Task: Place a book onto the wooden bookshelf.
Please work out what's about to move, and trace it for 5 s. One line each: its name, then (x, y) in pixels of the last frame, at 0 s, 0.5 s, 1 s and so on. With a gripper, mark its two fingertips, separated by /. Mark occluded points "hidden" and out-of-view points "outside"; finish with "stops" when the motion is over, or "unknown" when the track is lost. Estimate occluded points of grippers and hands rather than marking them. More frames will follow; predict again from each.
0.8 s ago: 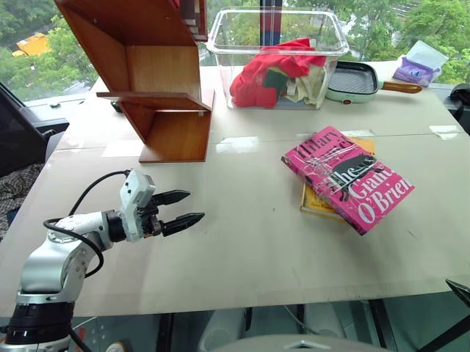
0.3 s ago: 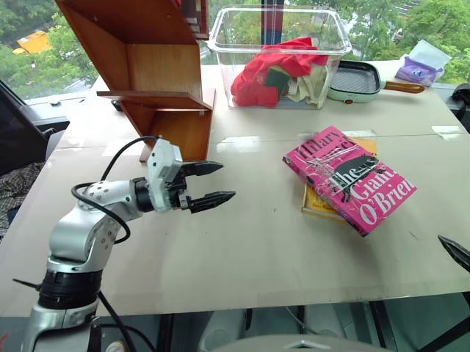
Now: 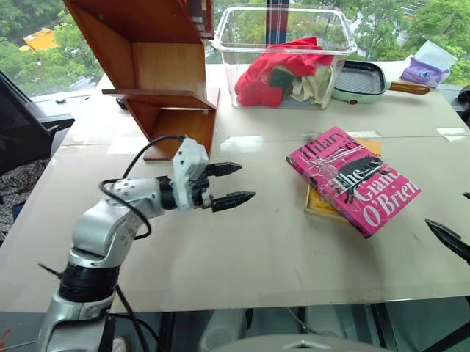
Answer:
pink hardcover book: (352, 179) (351, 178) (355, 180) (359, 181) (360, 181) (362, 182) (355, 151) (336, 75) (272, 20) (191, 42) (153, 74)
left gripper: (242, 167)/(256, 194) (289, 183)/(301, 169) (294, 180)/(305, 162) (302, 181)/(313, 163) (312, 179)/(323, 161) (318, 177)/(325, 164) (314, 147)/(319, 134) (298, 74)/(304, 53) (246, 21)/(250, 1) (186, 44)/(189, 26) (163, 74)/(164, 57)
right gripper: (425, 219)/(463, 194) (408, 251)/(439, 212) (405, 258)/(436, 218) (417, 245)/(443, 204) (422, 238)/(447, 197) (419, 241)/(446, 200) (417, 232)/(444, 192) (411, 210)/(439, 169) (421, 175)/(451, 129) (418, 157)/(445, 111) (416, 153)/(438, 109)

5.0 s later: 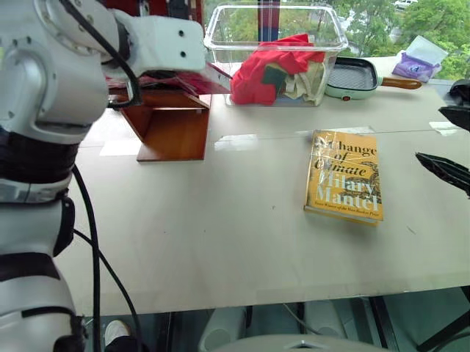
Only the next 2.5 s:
left gripper: (163, 74)/(164, 57) (169, 82)/(172, 66) (170, 87)/(175, 59) (194, 107)/(201, 101) (218, 128)/(228, 144) (225, 159)/(239, 191)
right gripper: (416, 153)/(438, 109) (433, 147)/(464, 106) (438, 140)/(469, 101) (438, 153)/(469, 115) (439, 167)/(469, 128) (443, 195)/(469, 158)

